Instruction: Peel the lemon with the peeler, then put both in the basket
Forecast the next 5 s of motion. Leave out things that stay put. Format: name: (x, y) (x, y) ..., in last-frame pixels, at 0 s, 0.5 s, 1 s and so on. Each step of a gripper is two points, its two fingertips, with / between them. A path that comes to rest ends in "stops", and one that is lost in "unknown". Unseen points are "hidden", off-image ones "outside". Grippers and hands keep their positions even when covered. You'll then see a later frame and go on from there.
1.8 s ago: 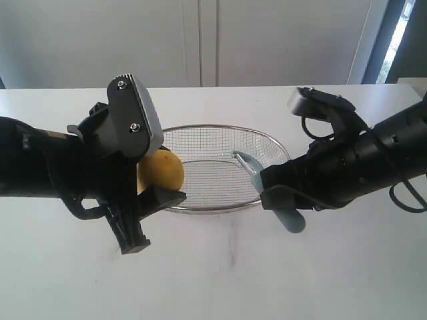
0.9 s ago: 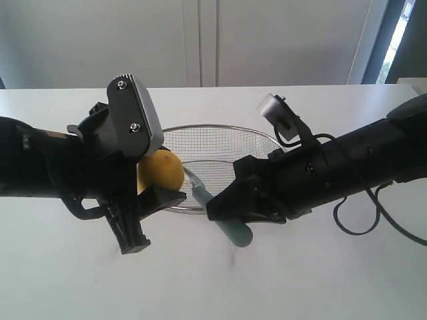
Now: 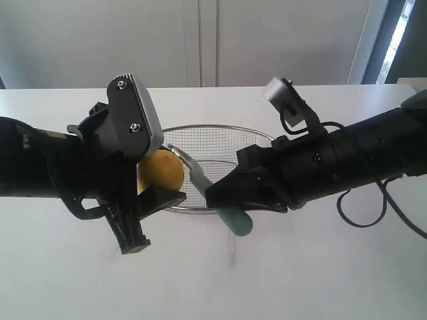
yellow lemon: (160, 172) (160, 172) (159, 170) (148, 150) (141, 141) (141, 145) stops
teal peeler: (211, 191) (213, 174) (261, 112) (313, 77) (320, 85) (309, 93) (300, 113) (294, 141) (289, 144) (284, 147) (274, 155)
robot's left gripper: (166, 154)/(186, 197) (166, 154)/(186, 197) (166, 154)/(186, 197) (155, 125)/(179, 171) (150, 123)/(175, 172) stops
robot's right gripper: (204, 200)/(216, 205) (206, 185)/(218, 189) (238, 120)/(250, 124) (317, 81)/(333, 82) (328, 92)/(345, 93) (322, 109)/(338, 109) (295, 116)/(310, 111) (289, 154)/(303, 148) (287, 164)/(301, 157) (282, 165)/(296, 160) (267, 169)/(281, 165)

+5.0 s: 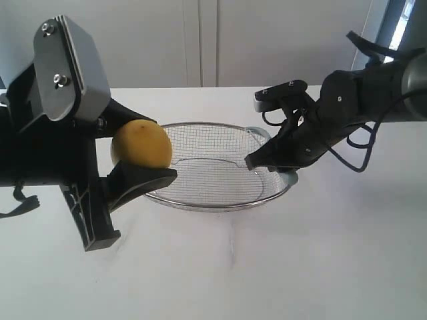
yellow lemon: (141, 147) (141, 147) (141, 147) (141, 147) (141, 149) (142, 164) (147, 164) (155, 161) (169, 169) (177, 172) (177, 171)
teal peeler: (274, 155) (248, 159) (217, 172) (204, 177) (204, 177) (204, 177) (204, 177) (205, 177) (206, 177) (211, 177) (213, 177)
robot's left gripper: (150, 126)/(175, 175) (150, 126)/(175, 175) (150, 126)/(175, 175) (150, 126)/(175, 175) (150, 126)/(175, 175) (154, 145)/(177, 193) (168, 131)/(200, 149) (153, 156)/(183, 161) (155, 175)/(184, 180) (167, 149)/(192, 151) (142, 96)/(144, 96)
robot's right gripper: (267, 169)/(281, 165) (242, 168)/(255, 163) (236, 176)/(258, 166) (248, 119)/(268, 111) (297, 103)/(297, 103) stops

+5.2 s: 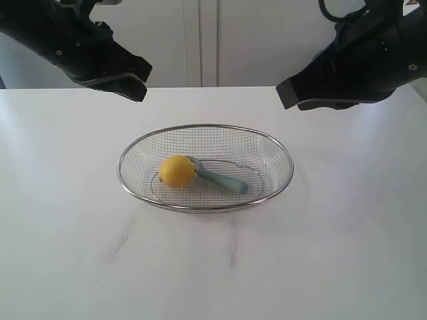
robot's left gripper: (142, 96)/(144, 96) (142, 96)/(144, 96) (123, 47)/(125, 47) outside outside outside outside outside (2, 271)/(4, 273) (5, 304)/(7, 306) (10, 307)/(12, 310)

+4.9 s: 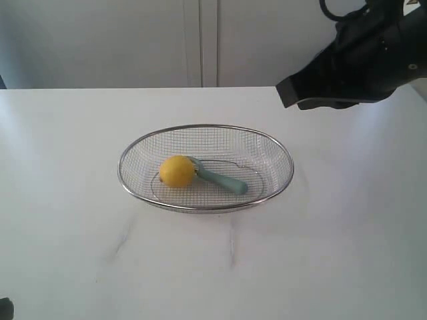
robot's left gripper: (10, 309)/(12, 311) outside outside stops
robot's right gripper: (299, 101)/(299, 101) (299, 101)/(299, 101) (299, 101)/(299, 101) (307, 91)/(307, 91) outside outside outside outside outside stops

